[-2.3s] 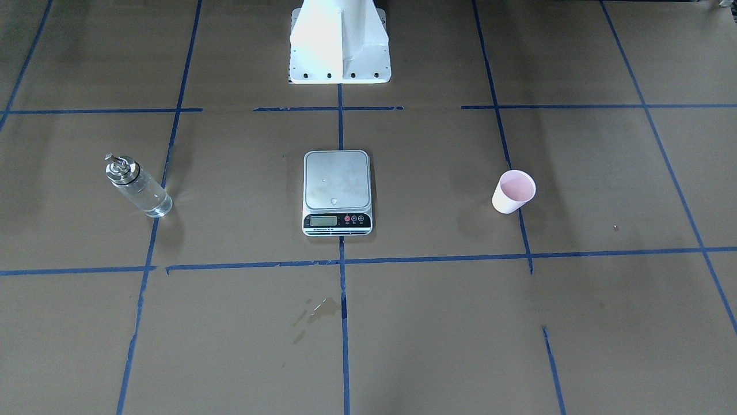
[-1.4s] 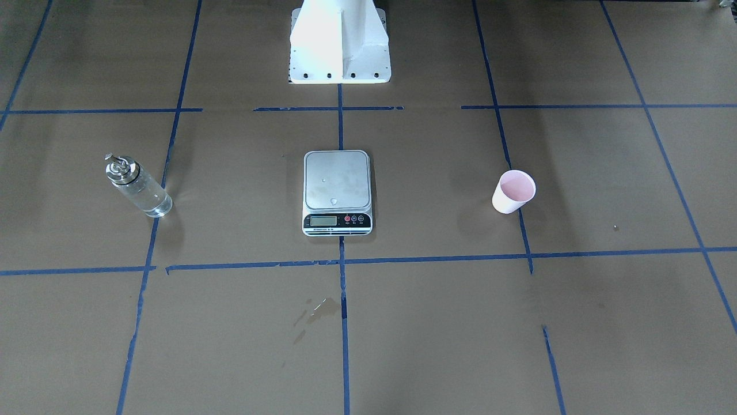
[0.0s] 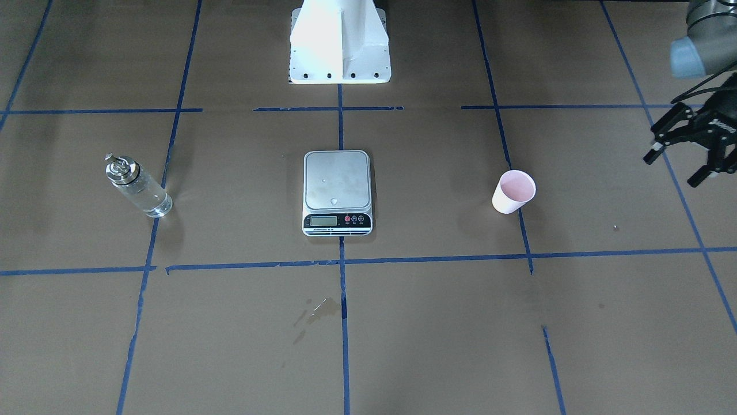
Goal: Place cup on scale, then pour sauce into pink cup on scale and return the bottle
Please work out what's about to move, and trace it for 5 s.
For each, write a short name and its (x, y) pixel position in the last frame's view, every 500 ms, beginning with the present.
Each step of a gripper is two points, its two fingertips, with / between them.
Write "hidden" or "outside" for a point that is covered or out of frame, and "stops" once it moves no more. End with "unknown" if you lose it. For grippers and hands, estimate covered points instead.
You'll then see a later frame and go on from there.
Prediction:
pink cup: (514, 191) (514, 191) (514, 191) (514, 191) (513, 191) (507, 191) (455, 190) (404, 189) (363, 185) (345, 179) (343, 176)
robot's left gripper: (688, 185)/(646, 164) (589, 179)/(551, 167) (568, 197)/(538, 194) (552, 198)/(526, 195) (541, 197)/(522, 194) (528, 194)/(527, 194) (503, 197)/(502, 197) (434, 199)/(433, 199) (373, 185)/(372, 185) (363, 179)/(362, 179) (360, 176)/(359, 176)

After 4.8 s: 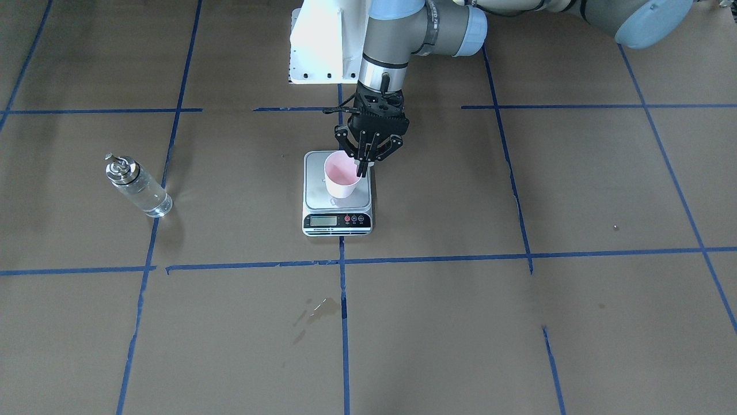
robot's left gripper: (360, 176)/(359, 176) (360, 177)/(359, 176) (367, 177)/(349, 175) (380, 165)/(337, 157) (444, 181)/(397, 169) (655, 219)/(596, 197) outside outside outside stops
robot's right gripper: outside outside outside outside outside outside outside (35, 119)/outside (102, 106)/(56, 111) (140, 118)/(95, 121) (158, 153)/(116, 157)

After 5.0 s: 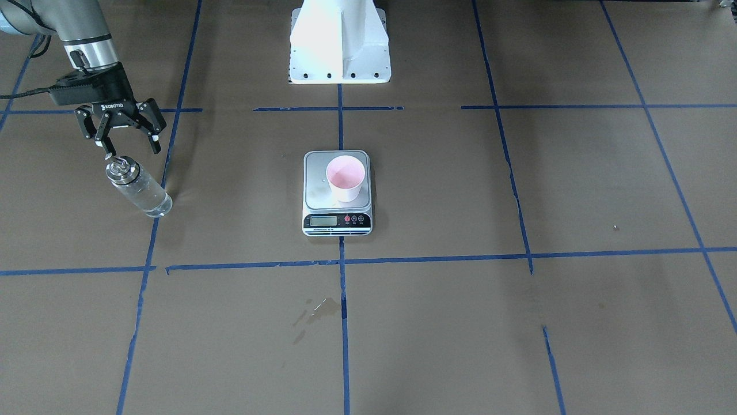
clear glass bottle with metal spout: (139, 187) (139, 187) (139, 187) (139, 187) (139, 187) (139, 187) (139, 187) (139, 180) (138, 169) (140, 164) (160, 167)
robot's right gripper: (157, 152)/(116, 156) (161, 168)/(120, 172) (162, 176)/(120, 179) (171, 186)/(130, 189) (169, 188)/(127, 191) (166, 189)/(123, 192) (166, 190)/(122, 193) (155, 194)/(123, 196) (159, 180)/(126, 183) (155, 172)/(119, 175) (175, 171)/(136, 175)

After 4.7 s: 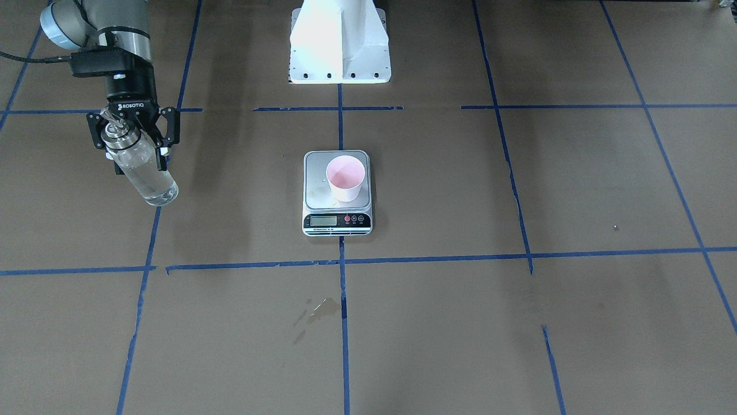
clear glass bottle with metal spout: (140, 163) (173, 171) (206, 178) (238, 186) (247, 187) (254, 188) (262, 189) (263, 186) stops
robot's right gripper: (161, 171)/(124, 175) (190, 174)/(152, 178) (241, 185)/(207, 184) (253, 195)/(226, 192) (247, 192)/(229, 189) (263, 200)/(253, 195) (268, 200)/(263, 193) (267, 196)/(266, 186) stops

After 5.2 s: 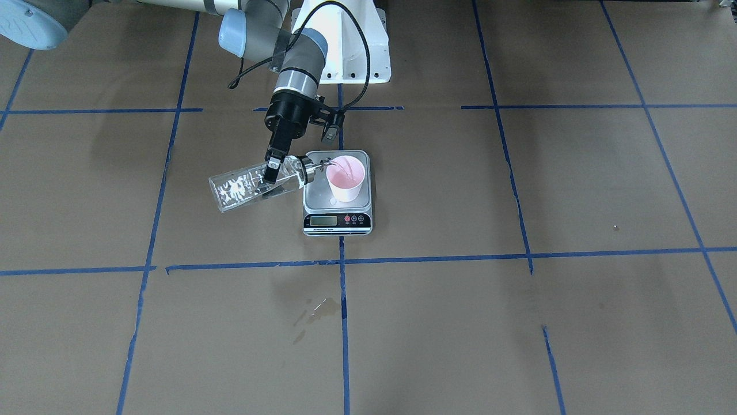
clear glass bottle with metal spout: (261, 182) (261, 183) (261, 184) (261, 184) (255, 179) (249, 173) (235, 168) (189, 168) (159, 176) (154, 179) (149, 181)
robot's right gripper: (264, 194)/(268, 182) (264, 193)/(269, 182) (265, 193)/(269, 182) (270, 194)/(263, 183) (273, 195)/(256, 186) (280, 183)/(250, 182) (260, 175)/(225, 180) (208, 174)/(175, 180) (179, 182)/(148, 187) (167, 191)/(136, 193) (167, 189)/(136, 190)

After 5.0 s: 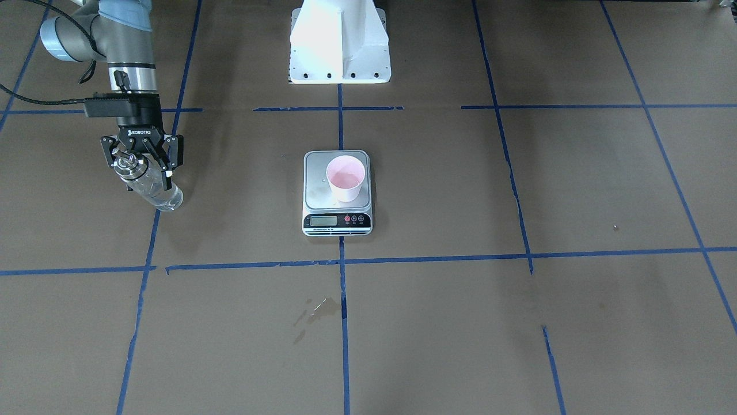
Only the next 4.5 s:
robot's right gripper: (167, 190)/(136, 190) (172, 187)/(141, 188) (172, 186)/(141, 186) (172, 187)/(141, 187) (172, 187)/(141, 187) (174, 187)/(138, 186) (180, 183)/(136, 183) (186, 176)/(142, 177) (178, 160)/(135, 161) (155, 141)/(110, 143)

